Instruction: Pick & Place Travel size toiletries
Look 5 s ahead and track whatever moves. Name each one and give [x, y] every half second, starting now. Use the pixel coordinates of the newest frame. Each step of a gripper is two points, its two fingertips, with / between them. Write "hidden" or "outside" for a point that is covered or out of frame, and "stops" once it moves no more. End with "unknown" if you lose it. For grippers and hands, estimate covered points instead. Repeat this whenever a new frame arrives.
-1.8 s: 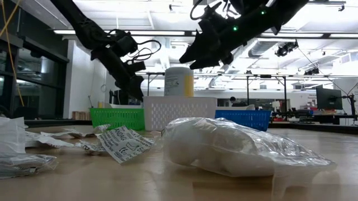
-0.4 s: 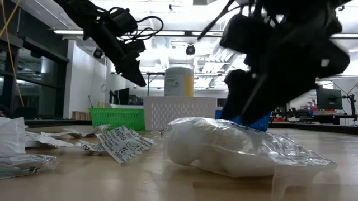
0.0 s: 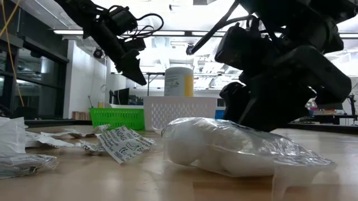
clear bag of cotton balls: [242, 150] [242, 150] [255, 159] [257, 159] stops
flat clear packet: hidden hidden [232, 112] [207, 97] [181, 83] [163, 58] [159, 42] [158, 40] [158, 37] [152, 54] [145, 76]
robot's left gripper: [143, 84]/[145, 84] [139, 88]/[140, 88] [140, 88]/[141, 87] [143, 85]/[144, 83] [154, 81]/[153, 78] [152, 65]/[149, 61] [156, 42]/[152, 38] [157, 36]/[153, 32] [160, 33]/[157, 30] [160, 37]/[159, 35] [155, 70]/[156, 70]
robot's right gripper: [232, 145]/[219, 141] [242, 152]/[237, 149] [245, 113]/[243, 115] [215, 97]/[215, 97] [187, 86]/[188, 86] [166, 60]/[167, 60] [163, 46]/[163, 46] [162, 43]/[163, 43] [162, 41]/[162, 41] [162, 43]/[163, 44] [175, 42]/[184, 44]

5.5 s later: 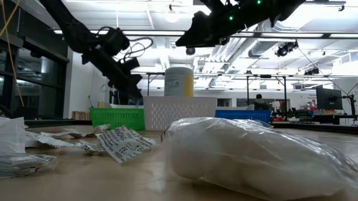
flat clear packet: [22, 165] [22, 165] [22, 165] [22, 165] [22, 165] [22, 165] [22, 165] [18, 166] [14, 164] [14, 159] [38, 119]
white paper wrapper: [9, 140] [9, 140] [9, 140] [9, 140] [9, 140] [9, 140] [9, 140] [16, 140] [26, 140] [24, 141] [21, 144]
robot's left gripper: [139, 97]/[141, 97] [138, 98]/[144, 99] [130, 89]/[133, 88] [99, 74]/[93, 70] [45, 46]/[16, 34] [8, 81]/outside outside outside outside outside outside
robot's right gripper: [178, 44]/[187, 45] [179, 47]/[188, 49] [188, 55]/[195, 58] [198, 49]/[201, 55] [212, 38]/[212, 51] [247, 28]/[236, 48] [262, 32]/[248, 53] [266, 33]/[251, 54] stops

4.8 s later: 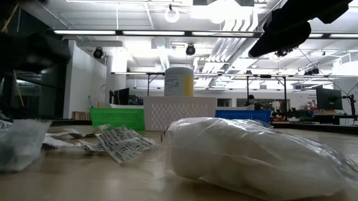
flat clear packet: [12, 155] [76, 65] [112, 52] [127, 78] [127, 102] hidden hidden hidden hidden hidden hidden
robot's left gripper: outside [68, 67]/[61, 69] [113, 45]/[112, 47] [128, 79]/[129, 79] [126, 105]/[127, 106] [123, 98]/[124, 98] [96, 76]/[96, 74] [27, 77]/[19, 72] outside outside outside
robot's right gripper: [269, 32]/[253, 53] [268, 31]/[253, 53] [268, 31]/[253, 53] [249, 35]/[243, 52] [231, 45]/[232, 57] [229, 48]/[230, 59] [235, 56]/[235, 64] [240, 59]/[237, 66] stops

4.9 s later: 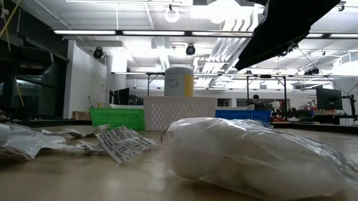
clear bag of cotton balls: [4, 135] [1, 130] [6, 40] [101, 59] [166, 69] [176, 89] hidden hidden hidden hidden hidden
printed bag of cotton balls: [238, 135] [238, 135] [238, 135] [238, 135] [238, 135] [238, 135] [238, 135] [238, 135] [238, 135] [238, 135] [217, 110]
robot's left gripper: outside outside outside [100, 57]/[100, 57] [161, 68]/[160, 68] [172, 86]/[171, 88] [174, 86]/[171, 89] [172, 82]/[167, 88] [143, 75]/[139, 76] [120, 66]/[114, 68] [81, 61]/[68, 61]
robot's right gripper: [241, 60]/[238, 67] [241, 60]/[238, 67] [241, 60]/[238, 67] [241, 60]/[238, 67] [241, 60]/[238, 67] [245, 66]/[243, 72] [246, 65]/[244, 72] [251, 63]/[246, 70] [261, 102]/[240, 96] [250, 137]/[233, 120] [237, 125]/[236, 124]

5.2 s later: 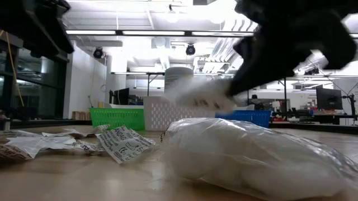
clear bag of cotton balls: [258, 159] [258, 159] [258, 159] [258, 159] [258, 159] [258, 159] [240, 144] [215, 112] [187, 59] [192, 94] [190, 103]
printed bag of cotton balls: [204, 94] [190, 71] [189, 84] hidden hidden hidden hidden hidden hidden hidden hidden
robot's left gripper: [72, 52]/[58, 53] [68, 46]/[56, 48] [68, 46]/[56, 47] [66, 48]/[54, 49] [66, 48]/[54, 48] [66, 47]/[54, 47] [65, 48]/[54, 47] [64, 49]/[52, 48] [90, 44]/[90, 48] [102, 62]/[105, 68] [102, 65]/[106, 71]
robot's right gripper: [226, 96]/[226, 96] [202, 73]/[202, 73] [200, 84]/[202, 84] [212, 58]/[208, 66] [274, 45]/[240, 57] [298, 91]/[239, 94] [265, 149]/[227, 136] [225, 116]/[225, 116] [195, 59]/[195, 59] [199, 95]/[200, 95] [216, 87]/[218, 89]

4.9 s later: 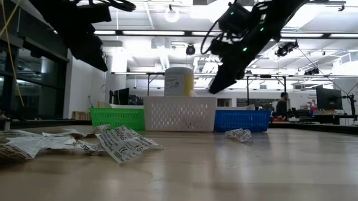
small printed bandage packet: [238, 135] [238, 135] [238, 135] [238, 135] [235, 135] [231, 135] [201, 68] [174, 36] [157, 29] [155, 27] [151, 46]
robot's left gripper: [102, 64]/[107, 70] [107, 61]/[112, 67] [119, 82]/[121, 88] [123, 96]/[122, 100] [124, 96]/[123, 99] [127, 94]/[126, 96] [150, 60]/[148, 52] [158, 36]/[156, 23] [158, 36]/[156, 23] [157, 30]/[157, 29] [156, 39]/[156, 39]
robot's right gripper: [210, 91]/[213, 92] [250, 93]/[253, 102] [241, 101]/[252, 114] [236, 123]/[250, 136] [224, 131]/[237, 143] [227, 132]/[227, 132] [192, 50]/[193, 51] [168, 25]/[168, 25] [155, 14]/[155, 14] [155, 18]/[155, 18] [154, 9]/[158, 18]

